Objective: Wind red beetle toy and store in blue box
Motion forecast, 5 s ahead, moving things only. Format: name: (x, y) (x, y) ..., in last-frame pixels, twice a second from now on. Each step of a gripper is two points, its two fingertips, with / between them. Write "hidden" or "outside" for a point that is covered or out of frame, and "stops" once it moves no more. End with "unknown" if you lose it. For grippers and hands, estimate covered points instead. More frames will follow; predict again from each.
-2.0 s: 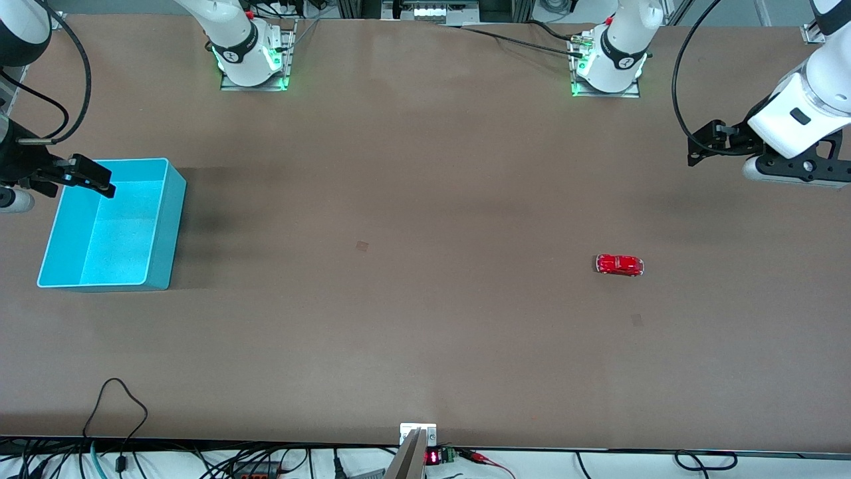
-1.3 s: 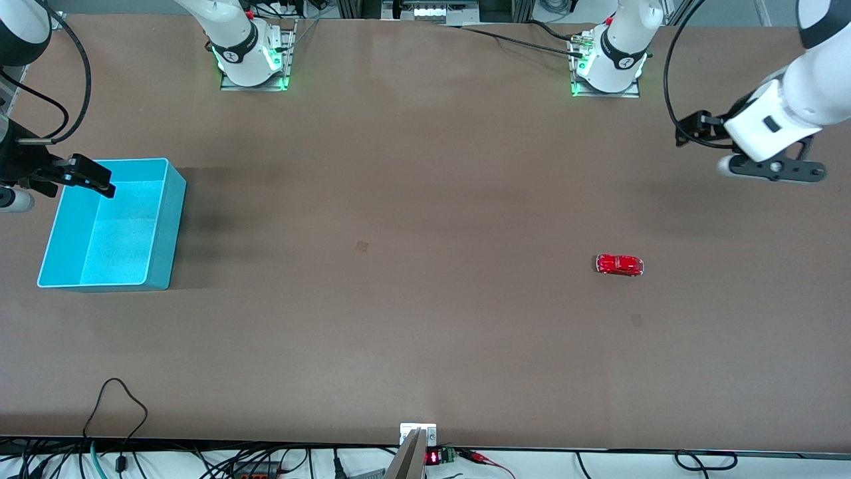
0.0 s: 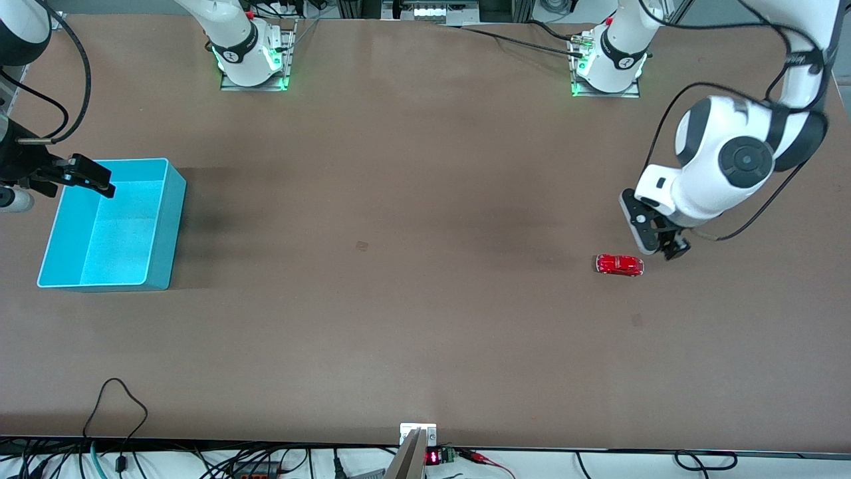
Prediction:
red beetle toy car: (618, 265) (618, 265) (618, 265) (618, 265) (625, 265) (650, 267) (682, 269) (660, 267) (551, 260) (391, 248) (259, 238)
robot's left gripper: (640, 211)/(657, 247) (635, 242)/(643, 277) (622, 246)/(628, 277) (622, 256)/(624, 271) (622, 256)/(624, 271) (659, 258)/(662, 273) (685, 259)/(688, 274) (689, 256)/(697, 283) (698, 228)/(708, 264) (725, 190)/(739, 231) (724, 166)/(751, 204)

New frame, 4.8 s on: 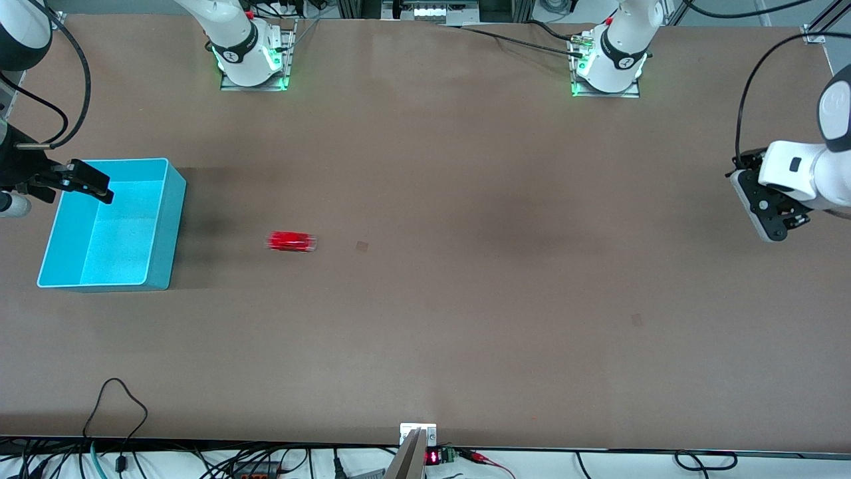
red beetle toy car: (291, 241) (205, 234) (203, 234) (203, 234) (203, 234) (203, 234) (203, 234) (203, 234) (203, 234) (203, 235) (202, 242)
robot's left gripper: (730, 175)/(752, 214) (696, 155)/(731, 190) (681, 156)/(728, 180) (684, 161)/(734, 179) (681, 168)/(733, 180) stops
robot's right gripper: (56, 198)/(108, 199) (56, 198)/(108, 199) (66, 204)/(119, 203) (84, 210)/(135, 208) (94, 213)/(145, 210) (116, 224)/(164, 216) (154, 239)/(189, 215) (171, 251)/(187, 217) (194, 250)/(203, 217) (201, 250)/(208, 219) (203, 250)/(207, 233)

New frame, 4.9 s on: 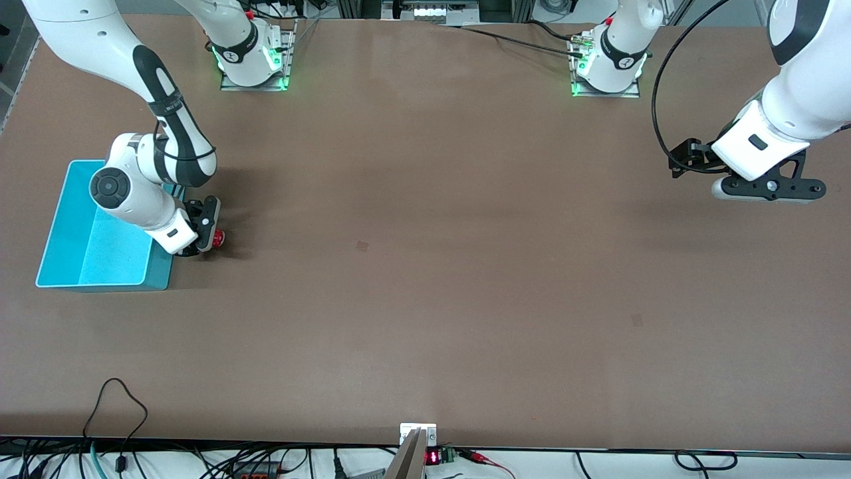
red beetle toy car: (202, 238) (203, 254) (136, 256) (114, 236) (122, 221) (128, 225) stops
robot's right gripper: (203, 246)/(207, 230) (205, 267)/(216, 251) (129, 263)/(151, 256) (103, 240)/(122, 241) (113, 225)/(130, 226) (104, 230)/(130, 231) (69, 239)/(111, 236) (81, 223)/(126, 221) (66, 203)/(118, 205) (56, 173)/(106, 176) (57, 165)/(108, 168)

